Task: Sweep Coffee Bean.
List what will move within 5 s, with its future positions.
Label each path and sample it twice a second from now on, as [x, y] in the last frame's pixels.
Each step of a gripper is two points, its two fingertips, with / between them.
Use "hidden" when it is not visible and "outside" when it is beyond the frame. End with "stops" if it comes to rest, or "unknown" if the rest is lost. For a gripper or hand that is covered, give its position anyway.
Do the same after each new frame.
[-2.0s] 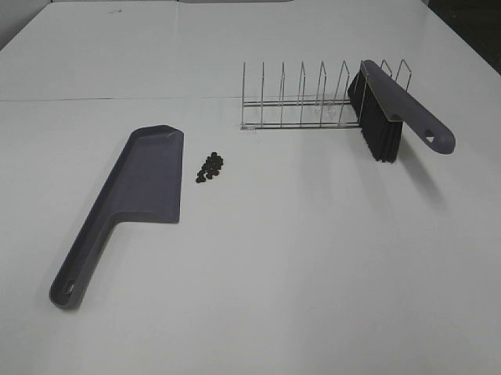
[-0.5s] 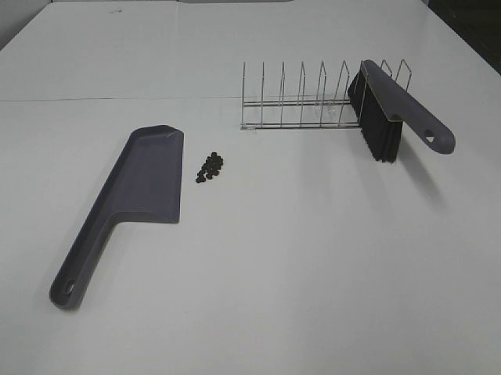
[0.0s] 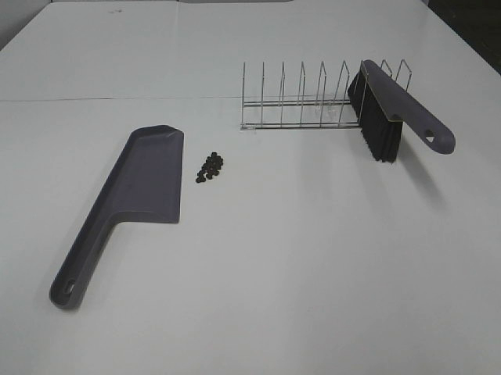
left gripper: outside outside outside outside outside outside outside [40, 188]/[88, 185] [55, 225]/[105, 228] [67, 249]/[115, 253] [74, 251]/[112, 254]

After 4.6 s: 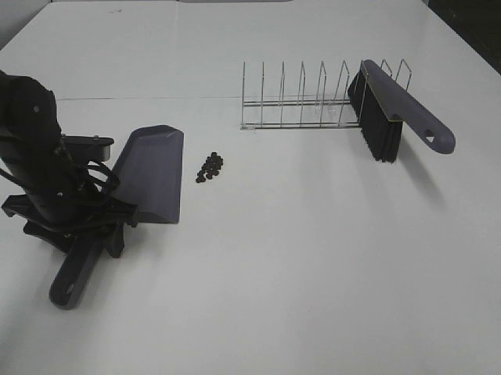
grey-purple dustpan: [128, 202] [130, 201] [130, 190] [124, 159] [124, 161] [124, 163] [124, 164] [124, 166] [124, 167] [125, 171] [125, 176]
left gripper: [69, 253]/[117, 257] [75, 250]/[111, 253] [77, 238]/[106, 241] [70, 209]/[101, 211] stops
right gripper: outside outside outside outside outside outside outside outside [380, 61]/[423, 59] [378, 78]/[413, 73] [375, 97]/[402, 91]

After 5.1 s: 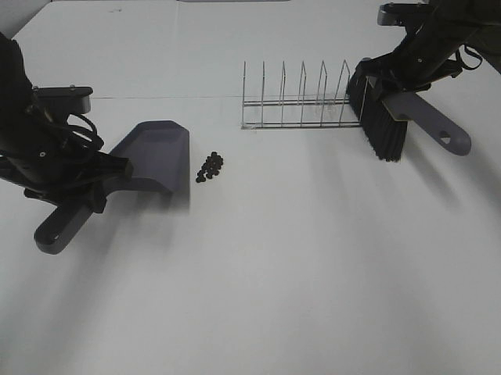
grey-purple dustpan: [125, 177] [125, 188] [124, 199] [125, 209] [132, 211] [139, 213] stops
grey hand brush with black bristles: [401, 112] [395, 105] [390, 99] [376, 102] [328, 142] [281, 182] [218, 186] [230, 162] [333, 117] [436, 72] [461, 107]
dark coffee beans: [210, 167] [210, 167] [210, 167] [210, 167] [210, 167] [210, 167] hidden hidden hidden [146, 188] [147, 188]
left gripper: [69, 209]/[99, 213] [69, 225]/[99, 229] [69, 241]/[99, 245] [71, 255]/[101, 258] [79, 258]/[109, 262] [87, 261]/[117, 265] stops
right gripper: [375, 99]/[400, 93] [365, 94]/[390, 86] [355, 90]/[380, 79] [338, 93]/[364, 81] [293, 128]/[319, 116] [248, 163]/[274, 152] [185, 165]/[215, 154] [198, 143]/[230, 131] [303, 101]/[334, 89] [407, 59]/[438, 47] [434, 94]/[465, 81]

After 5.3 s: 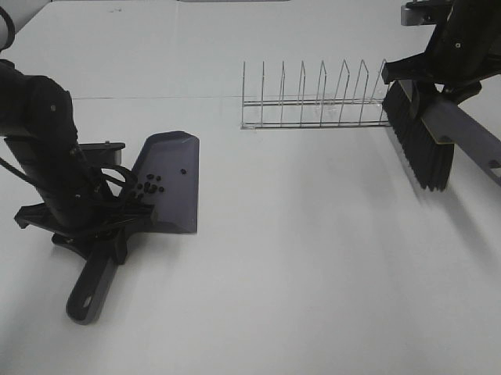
grey-purple dustpan: [143, 212] [148, 204] [152, 194] stops
grey hand brush with black bristles: [442, 134] [433, 128] [426, 139] [421, 127] [418, 125] [414, 130] [429, 148] [426, 144] [423, 144] [420, 145] [409, 133]
dark coffee beans: [149, 187] [151, 179] [154, 171] stops
left gripper: [91, 260]/[121, 264] [96, 252]/[126, 256] [99, 244]/[130, 247] stops
right gripper: [414, 119]/[441, 108] [401, 109]/[429, 100] [398, 123]/[427, 114] [398, 110]/[427, 101] [395, 107]/[424, 99] [391, 110]/[420, 104] [402, 129]/[432, 118] [399, 126]/[429, 115] [395, 126]/[425, 116] [392, 127]/[421, 116] [384, 115]/[412, 104]

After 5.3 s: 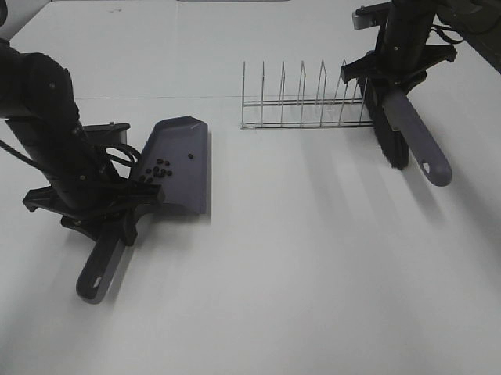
grey-purple dustpan: [153, 195] [154, 193] [157, 190] [169, 182] [175, 194] [177, 202] stops
grey hand brush with black bristles: [402, 123] [392, 118] [384, 114] stops
dark coffee beans: [157, 171] [157, 170] [158, 167] [168, 160] [173, 175] [175, 186] stops
left gripper: [100, 242]/[131, 245] [101, 241]/[132, 244] [104, 238]/[135, 241] [118, 233]/[149, 236] [122, 237]/[151, 237] [113, 226]/[142, 227] [64, 180]/[97, 183] [25, 147]/[62, 152] outside outside outside
right gripper: [378, 105]/[406, 95] [369, 96]/[413, 88] [363, 83]/[424, 76] [365, 70]/[430, 62] [361, 69]/[426, 63] [355, 45]/[422, 43] [375, 39]/[450, 38] [440, 111]/[488, 107] [496, 180]/[499, 176] outside outside

